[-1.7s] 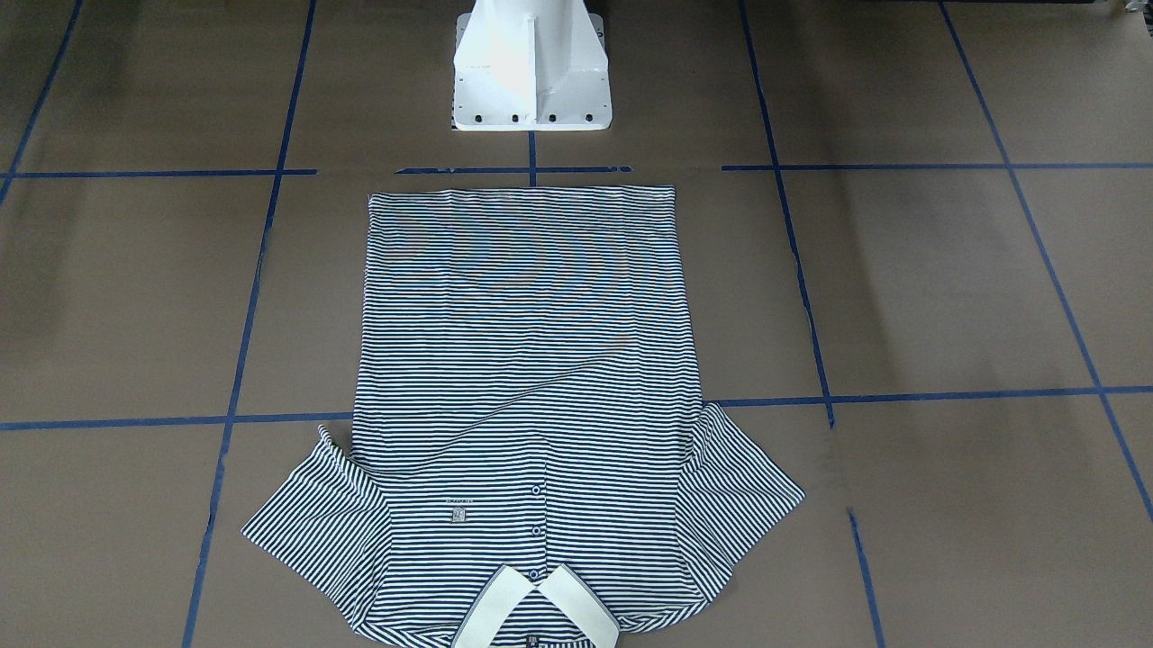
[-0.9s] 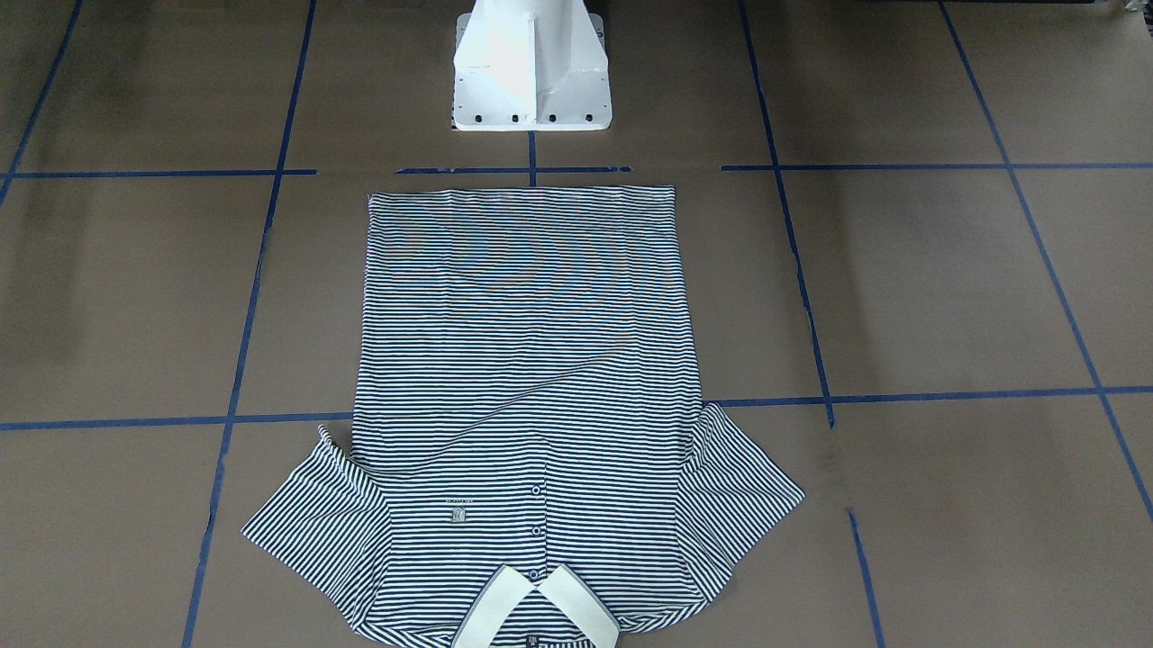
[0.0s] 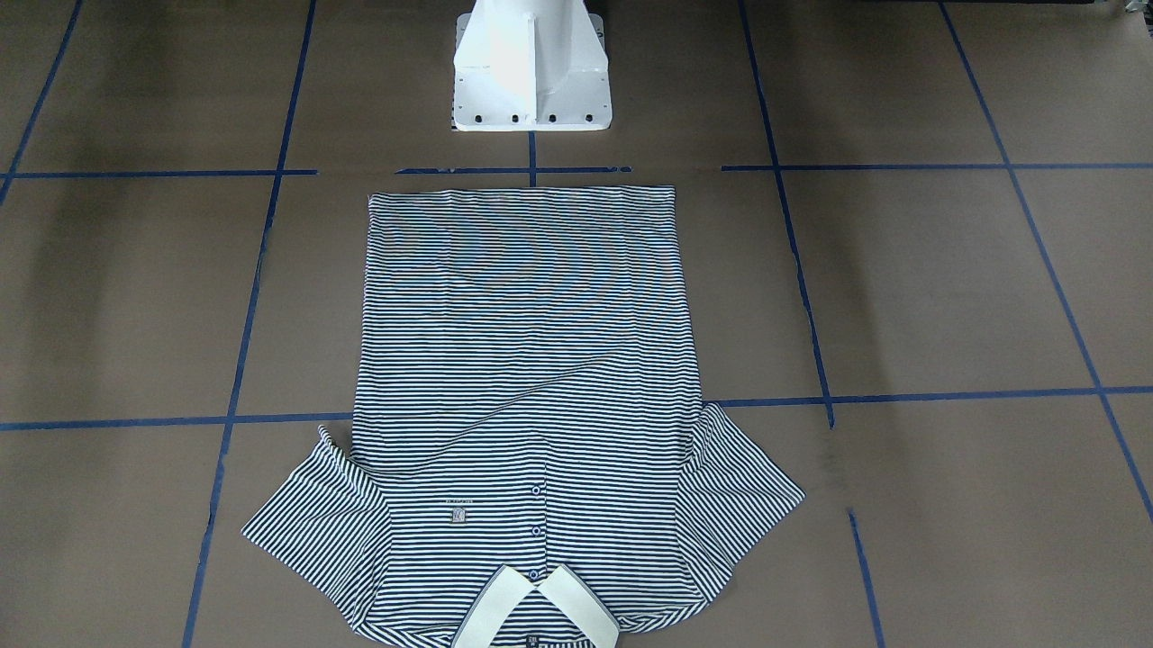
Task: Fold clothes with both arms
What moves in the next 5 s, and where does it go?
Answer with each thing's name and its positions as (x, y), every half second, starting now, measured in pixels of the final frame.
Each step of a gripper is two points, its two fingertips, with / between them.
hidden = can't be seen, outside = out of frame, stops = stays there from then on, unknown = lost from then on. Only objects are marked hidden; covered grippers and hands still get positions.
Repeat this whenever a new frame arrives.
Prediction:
robot's right gripper: outside (46, 461)/outside (230, 530)/(162, 537) (279, 529)/(228, 532) (271, 535)/(224, 536) (276, 533)/(234, 535) (272, 535)/(236, 535) (269, 539)/(267, 539) (373, 522)/(371, 522) (429, 512)/(427, 512) (440, 516)/(439, 515)

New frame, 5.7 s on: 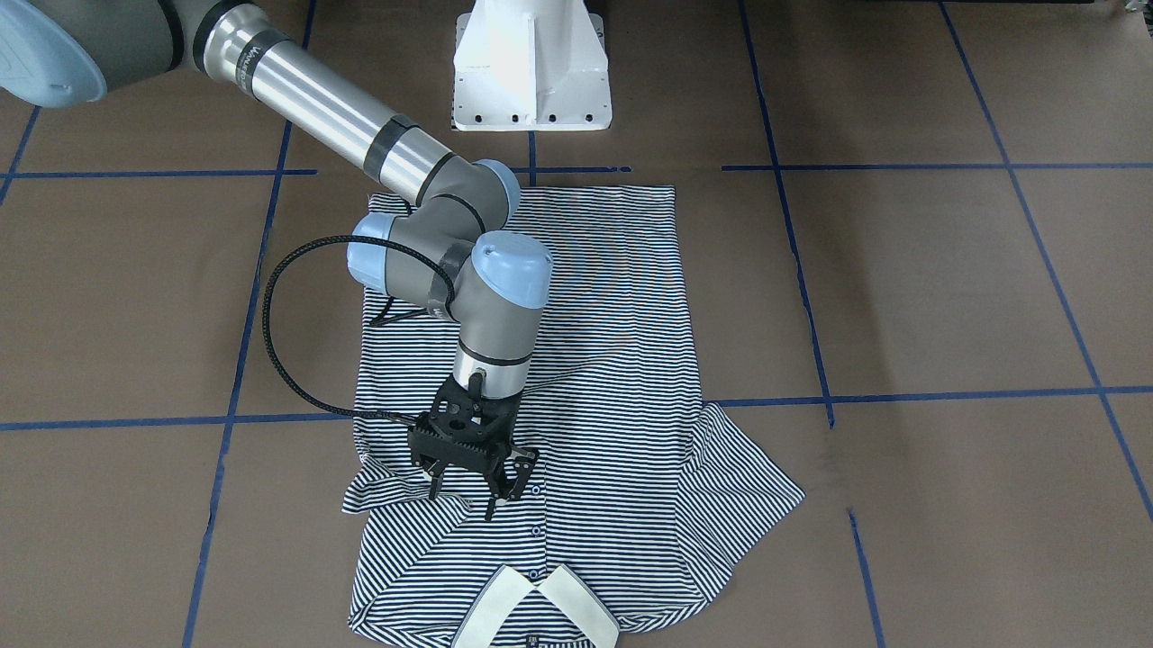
robot's right gripper: (486, 518)/(440, 502) (477, 539)/(401, 529) (404, 554)/(339, 553) (381, 542)/(325, 541) (377, 531)/(326, 530) (372, 520)/(344, 520) (352, 507)/(351, 507) (384, 479)/(383, 479) (407, 464)/(403, 464) (450, 444)/(398, 448) (471, 408)/(401, 416)

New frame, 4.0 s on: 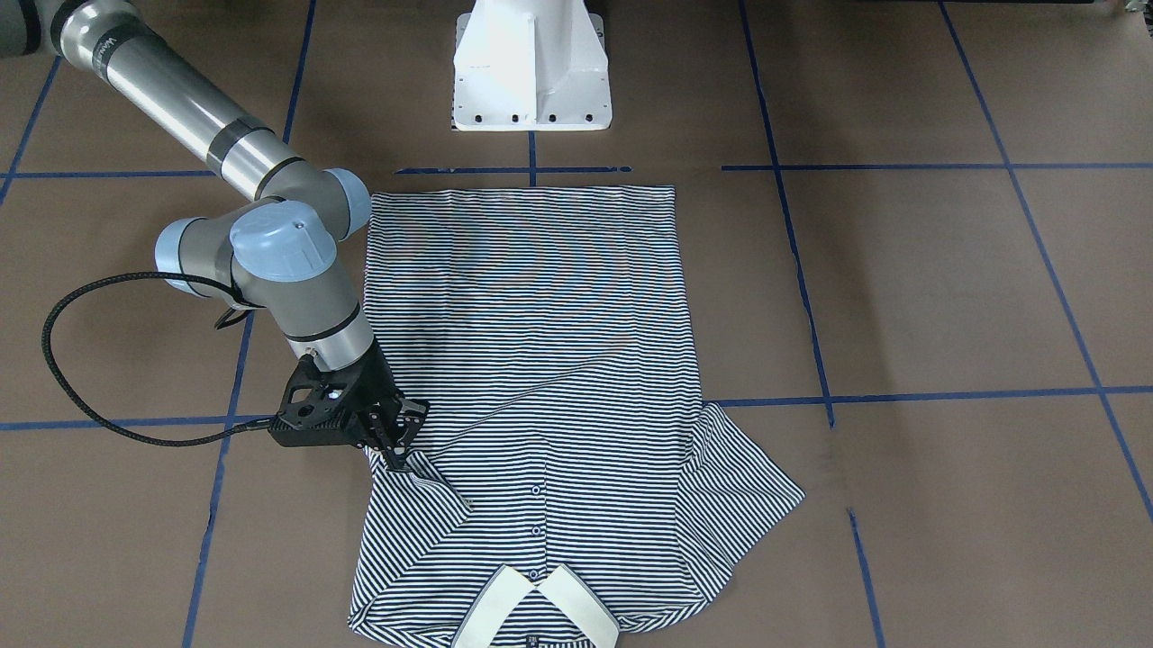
robot's left gripper: outside outside outside outside outside/(1076, 418) (987, 478)/(913, 457) (852, 466)/(809, 466) (822, 492)/(789, 495) (813, 492)/(779, 493) (817, 497)/(785, 497) (821, 499)/(790, 499)
robot's right gripper: (409, 463)/(402, 464) (451, 443)/(397, 447) (469, 406)/(398, 414) (354, 414)/(266, 433) (63, 486)/outside outside outside outside stops

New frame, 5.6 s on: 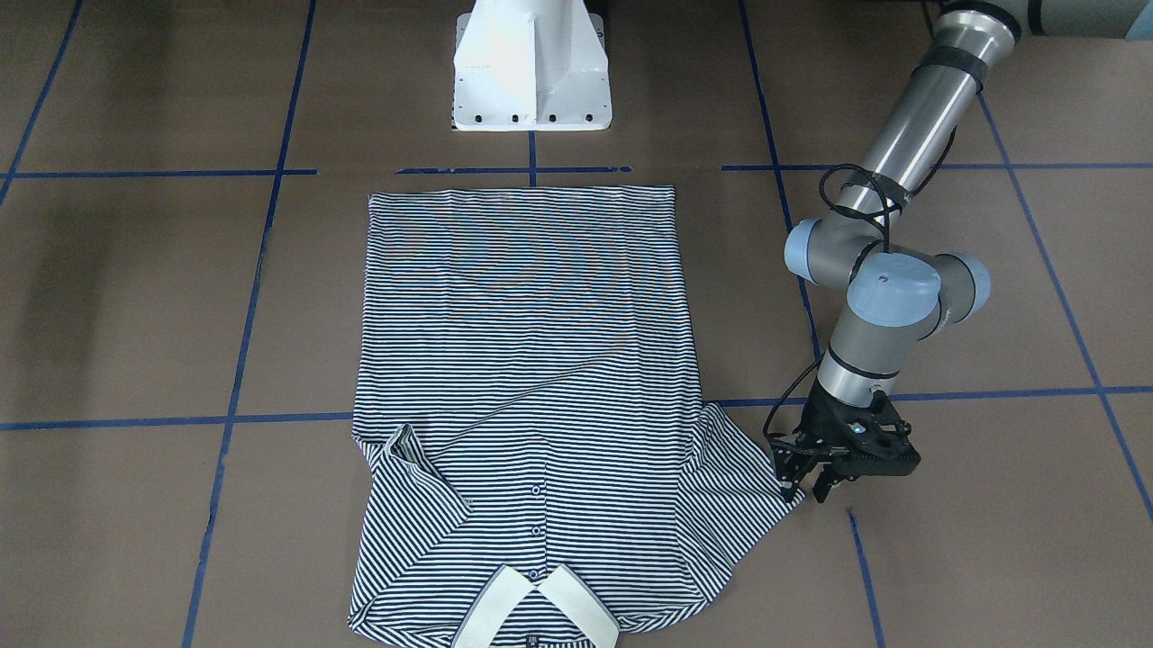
robot's left gripper: (815, 499)/(785, 499) (805, 497)/(782, 497) (785, 495)/(784, 495) (732, 494)/(731, 494) (644, 485)/(643, 485) (621, 484)/(619, 484) (622, 473)/(578, 473) (636, 458)/(562, 442) (693, 409)/(622, 389) (713, 376)/(645, 357) (716, 322)/(653, 302)
robot's right gripper: outside outside outside outside outside outside outside outside outside (93, 334)/(11, 344) (210, 230)/(146, 236)

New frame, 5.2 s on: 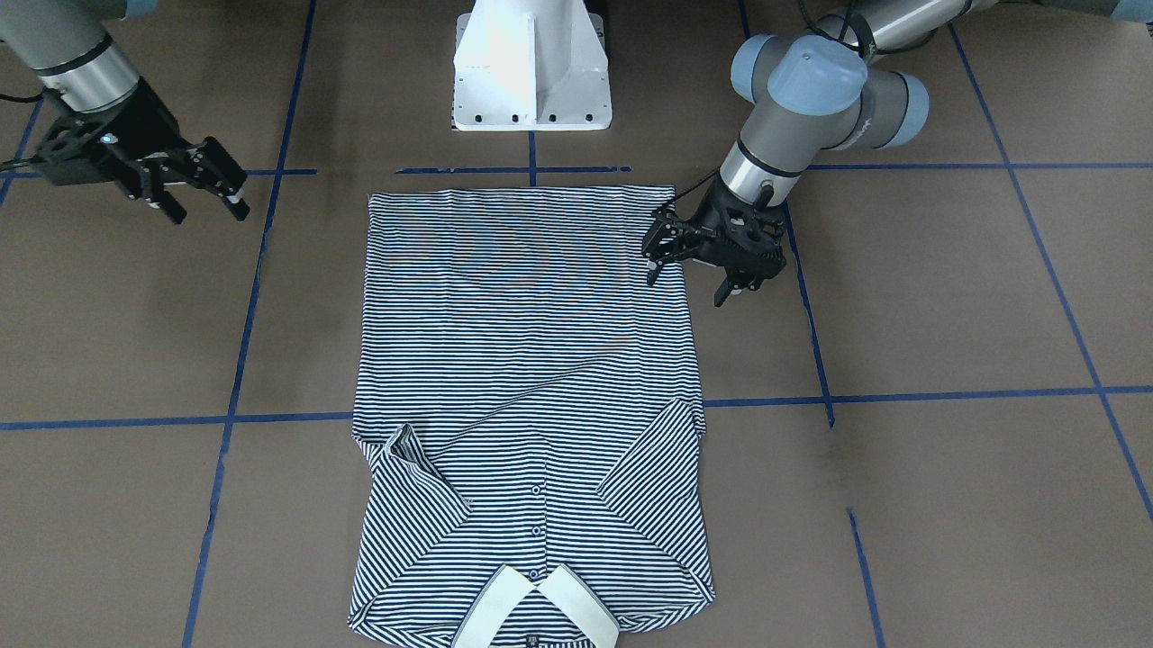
robot's left gripper: (712, 301)/(651, 281) (694, 234)/(653, 225) (675, 210)/(651, 208) (680, 202)/(655, 201) (682, 198)/(657, 196) (678, 197)/(656, 195) (675, 195)/(655, 194) (674, 195)/(656, 194) (672, 196)/(661, 195) (666, 195)/(665, 195) (659, 191)/(659, 191)
robot's right gripper: (248, 218)/(189, 222) (320, 188)/(275, 188) (338, 186)/(298, 183) (359, 187)/(317, 183) (362, 187)/(319, 182) (362, 187)/(318, 182) (361, 187)/(318, 182) (362, 187)/(318, 182) (362, 187)/(318, 182) (363, 189)/(321, 184) (386, 194)/(360, 187)

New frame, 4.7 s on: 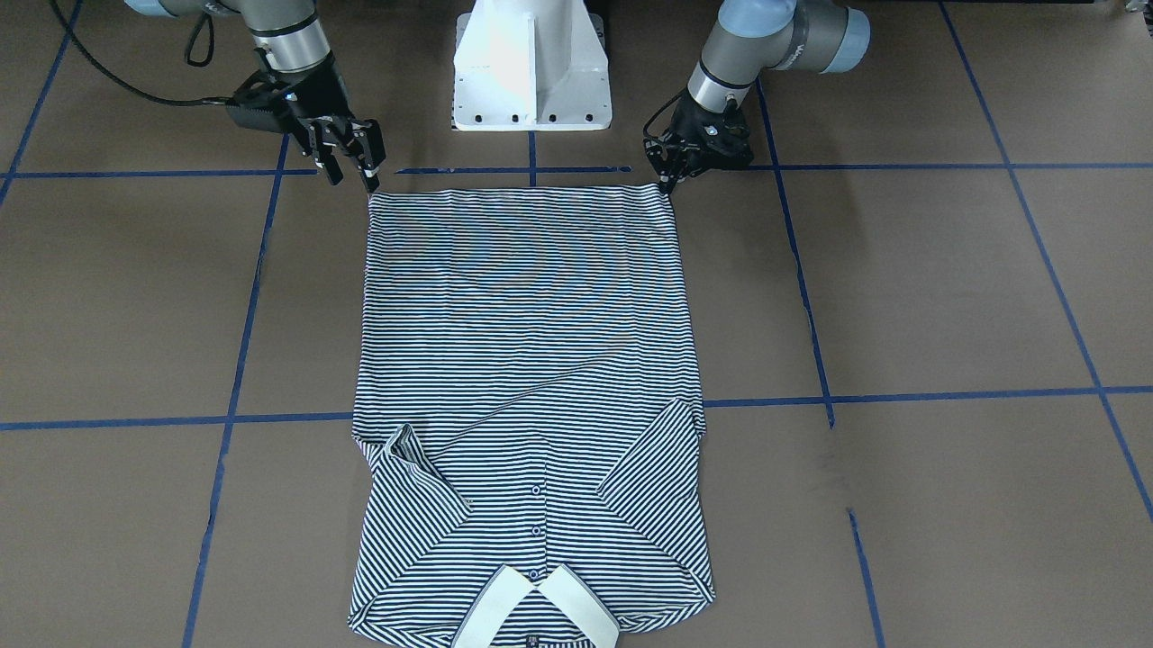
striped polo shirt: (530, 423) (530, 423) (530, 423) (530, 423) (530, 423) (530, 423) (530, 422) (530, 420) (529, 384) (528, 341) (528, 308)
robot's left gripper: (662, 193)/(662, 193) (652, 189)/(652, 189) (642, 186)/(641, 186) (640, 184)/(639, 184) (640, 184)/(639, 184) (640, 184)/(639, 184) (639, 184)/(639, 184) (638, 167)/(637, 167) (647, 35)/(647, 35) (656, 34)/(655, 34) (688, 136)/(687, 136)
robot's right gripper: (375, 190)/(337, 183) (389, 197)/(361, 189) (390, 201)/(363, 194) (390, 206)/(363, 198) (389, 207)/(363, 200) (390, 206)/(365, 200) (378, 206)/(377, 205) (381, 191)/(380, 191) (355, 79)/(354, 79) (346, 51)/(345, 50) (341, 147)/(340, 146)

